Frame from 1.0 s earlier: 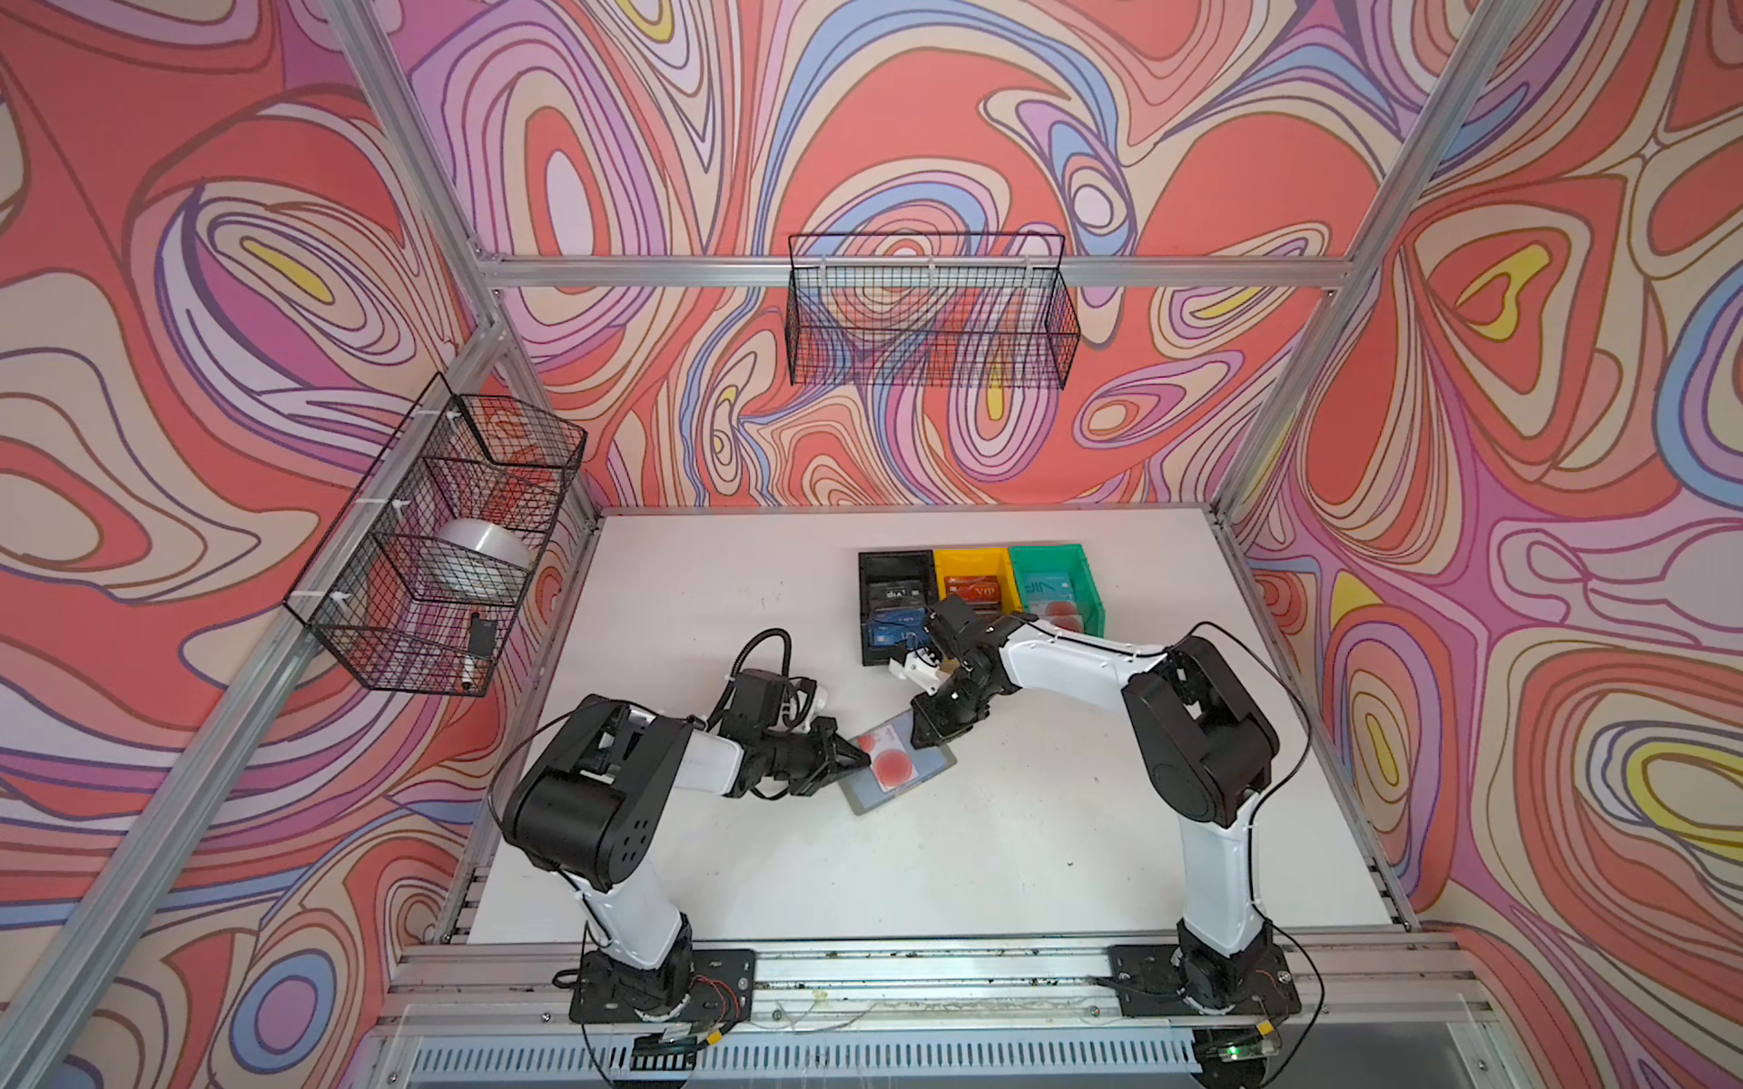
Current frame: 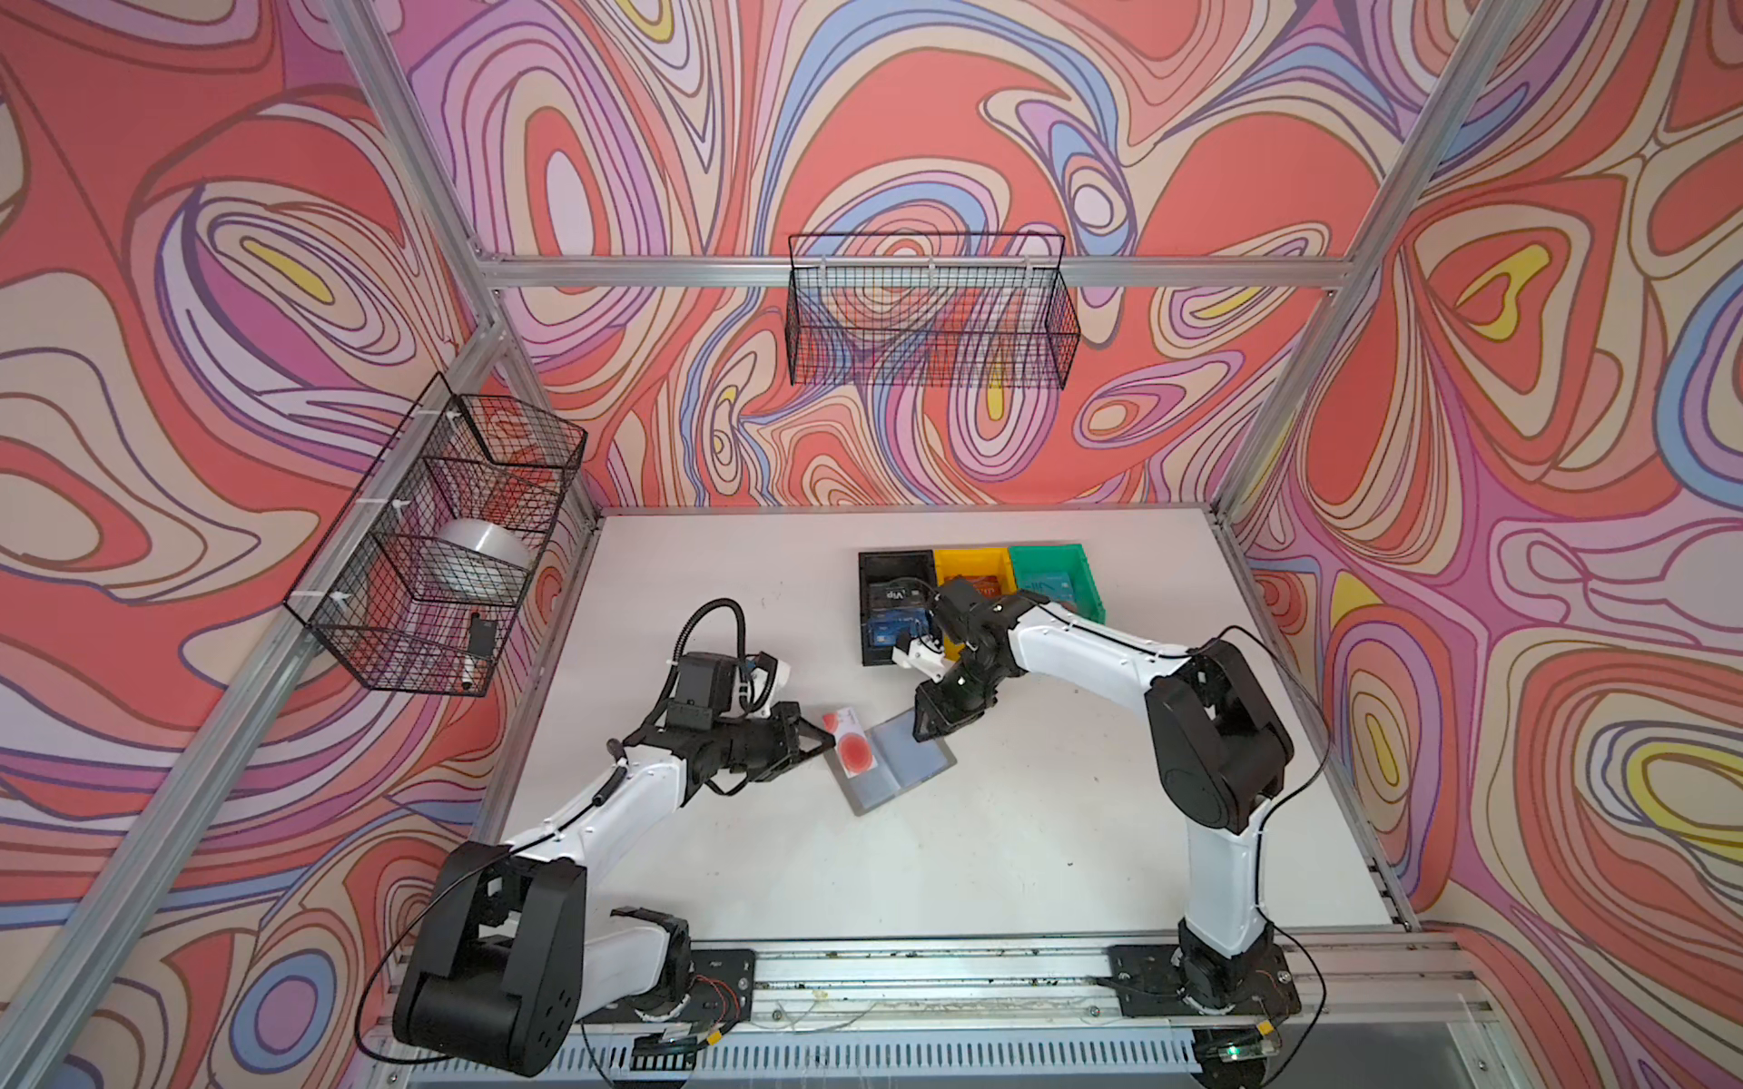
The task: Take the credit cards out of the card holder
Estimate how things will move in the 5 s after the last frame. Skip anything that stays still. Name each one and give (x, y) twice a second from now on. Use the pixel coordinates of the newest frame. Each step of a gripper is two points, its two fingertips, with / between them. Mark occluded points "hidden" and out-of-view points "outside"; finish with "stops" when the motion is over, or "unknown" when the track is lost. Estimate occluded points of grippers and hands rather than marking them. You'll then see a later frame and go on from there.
white card with red circles: (850, 743) (885, 700) (890, 686) (903, 681) (995, 640) (1050, 621) stops
robot's left gripper: (833, 742)/(833, 742) (864, 703)/(864, 703) (875, 693)/(875, 693) (872, 702)/(874, 698) (856, 722)/(864, 717) stops
robot's right gripper: (917, 737)/(930, 730) (916, 694)/(930, 688) (906, 698)/(919, 693) (905, 697)/(906, 696) (988, 674)/(988, 674) (1092, 583)/(1093, 582) (1082, 595)/(1082, 595) (1076, 606)/(1076, 605) (1071, 623)/(1071, 622) (1068, 619)/(1067, 615) (1065, 614)/(1065, 609)

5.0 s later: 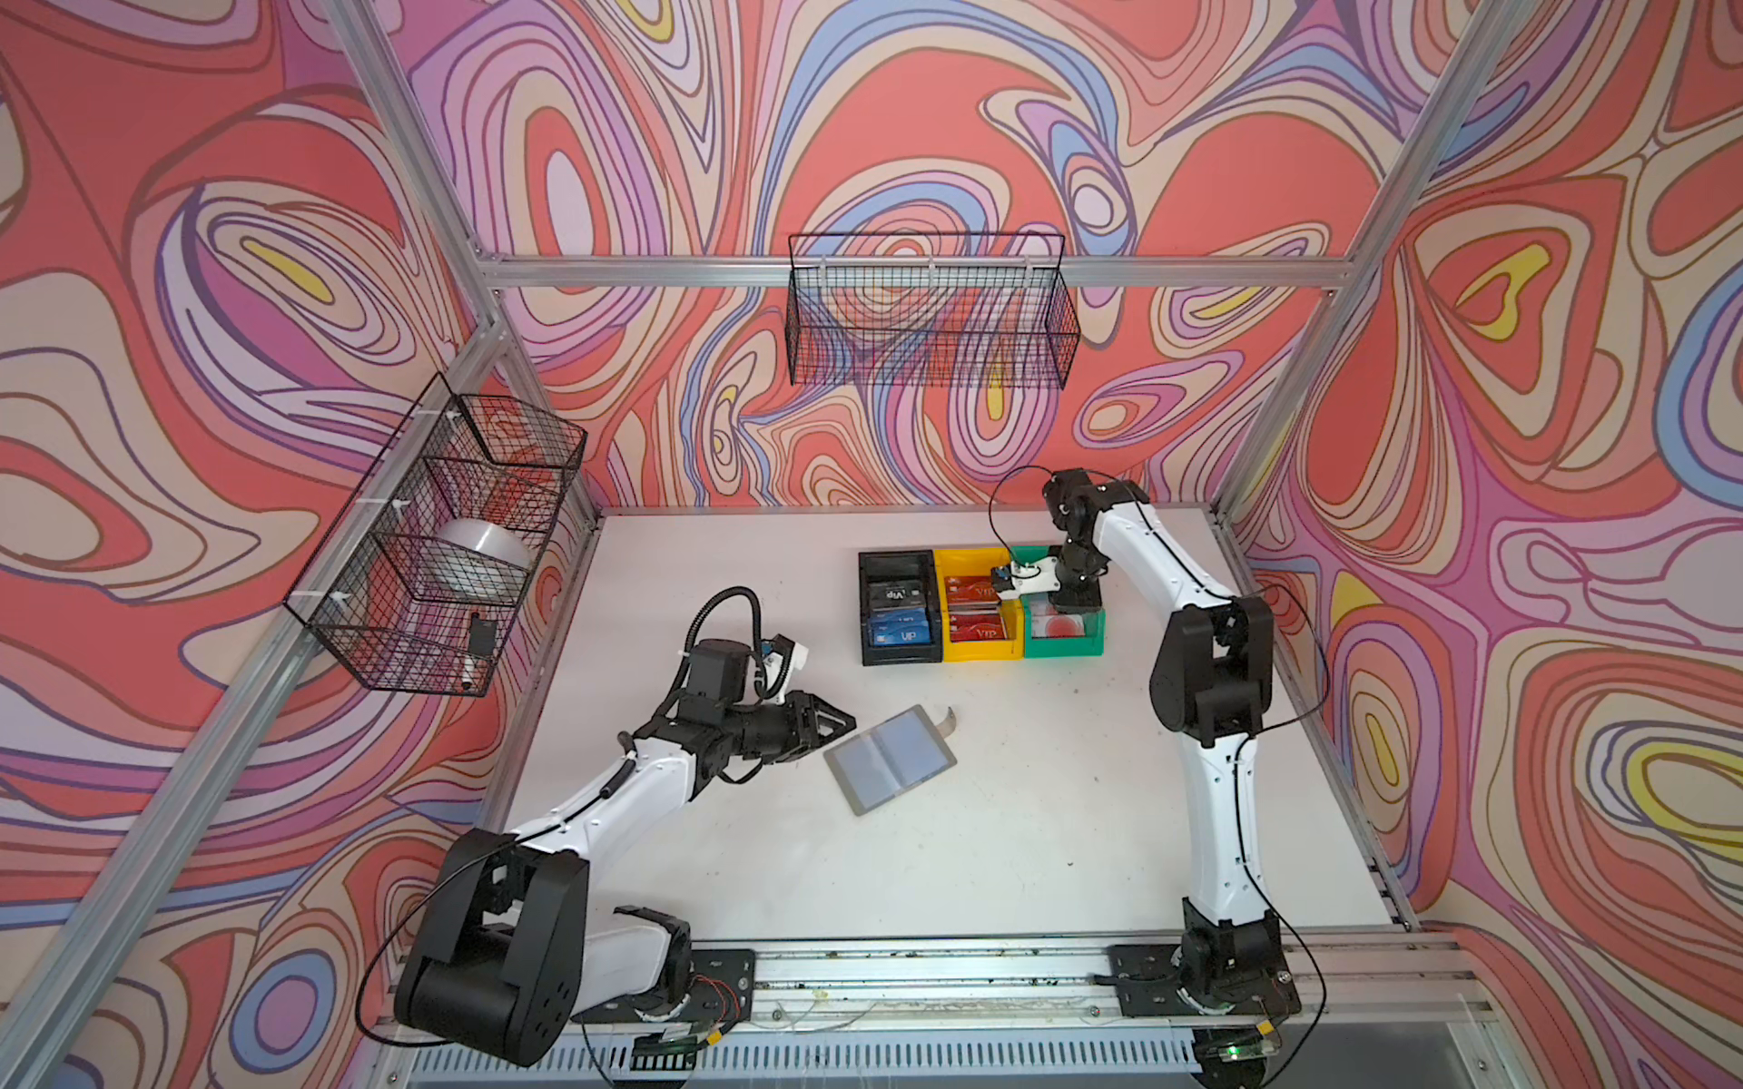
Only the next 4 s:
robot's left gripper: (845, 729)/(854, 724) (790, 685)/(807, 683) (704, 665)/(769, 663) (688, 668)/(755, 667) (673, 670)/(738, 668) stops
robot's right gripper: (1064, 612)/(1063, 607) (1059, 554)/(1082, 529) (1061, 647)/(1101, 626) (1060, 644)/(1103, 631) (1084, 640)/(1127, 634) (1090, 642)/(1135, 639) (1098, 630)/(1143, 630) stops

